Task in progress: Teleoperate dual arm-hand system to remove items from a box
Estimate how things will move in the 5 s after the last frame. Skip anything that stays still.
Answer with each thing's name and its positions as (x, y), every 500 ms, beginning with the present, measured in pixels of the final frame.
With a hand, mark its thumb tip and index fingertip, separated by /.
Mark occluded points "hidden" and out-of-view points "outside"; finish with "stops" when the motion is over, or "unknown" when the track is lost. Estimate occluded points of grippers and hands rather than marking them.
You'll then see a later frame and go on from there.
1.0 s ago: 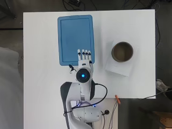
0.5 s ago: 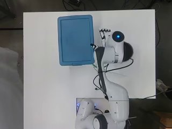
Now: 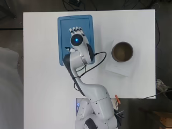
red snack packet: hidden hidden hidden hidden hidden hidden hidden hidden (99, 43) (118, 48) (121, 49)
white five-fingered robot hand: (66, 48)/(70, 29) (67, 57)/(73, 46) (70, 58)/(73, 49) (72, 57)/(74, 49) (74, 51)/(75, 44) (75, 46)/(77, 39) (78, 44)/(79, 37) (81, 44)/(82, 36) (99, 46)/(100, 39) (117, 50)/(122, 44) (119, 49)/(129, 40)

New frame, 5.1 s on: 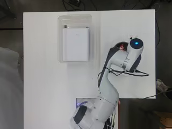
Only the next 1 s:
white five-fingered robot hand: (119, 49)/(131, 39) (108, 44)/(116, 28) (90, 36)/(101, 19)

